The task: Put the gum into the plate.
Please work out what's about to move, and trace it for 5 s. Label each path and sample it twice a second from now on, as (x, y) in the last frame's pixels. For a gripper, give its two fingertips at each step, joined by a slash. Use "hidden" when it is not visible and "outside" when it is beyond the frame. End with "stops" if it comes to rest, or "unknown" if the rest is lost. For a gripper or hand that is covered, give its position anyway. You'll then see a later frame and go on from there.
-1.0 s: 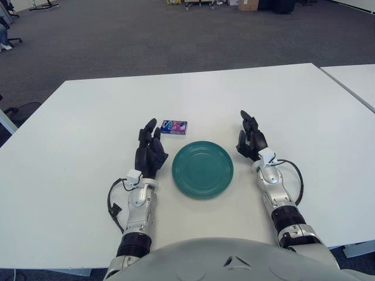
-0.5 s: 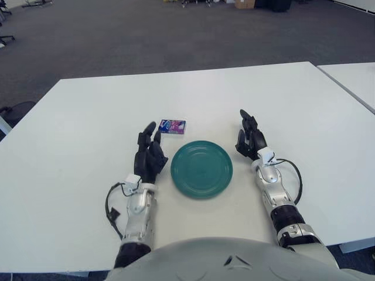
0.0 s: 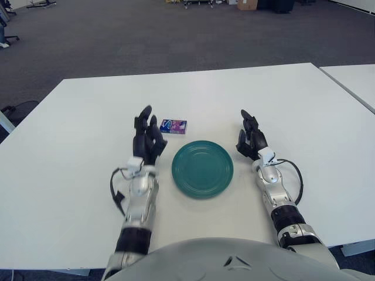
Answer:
purple and blue gum pack: (173, 126) (172, 126) (172, 126) (173, 126) (173, 126) (172, 126) (170, 126) (168, 121) (171, 107) (190, 114) (198, 139)
left robot hand: (154, 115)/(150, 106) (176, 104)/(169, 84) (174, 117)/(170, 96) (171, 129)/(171, 107) (170, 136)/(172, 114) (168, 134)/(172, 116) (161, 136)/(171, 116) (160, 131)/(171, 111) (163, 114)/(176, 96) (180, 119)/(196, 103) (188, 142)/(207, 129)

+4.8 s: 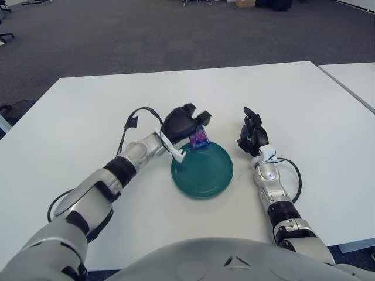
purple and blue gum pack: (197, 134) (198, 146) (196, 161) (200, 165) (204, 166) (211, 157) (209, 149) (205, 146) stops
left robot hand: (187, 138)/(206, 124) (189, 149)/(209, 136) (187, 162)/(210, 152) (190, 163)/(212, 154) (195, 164)/(214, 153) (205, 164)/(220, 144) (204, 152)/(219, 121) (197, 143)/(206, 102) (183, 130)/(187, 99) (167, 115)/(166, 98) (154, 115)/(151, 106)
right robot hand: (244, 125)/(244, 107) (244, 125)/(244, 107) (244, 125)/(244, 108) (242, 125)/(243, 108) (240, 126)/(242, 108) (235, 127)/(237, 109) (234, 127)/(237, 108) (237, 126)/(240, 108) stops

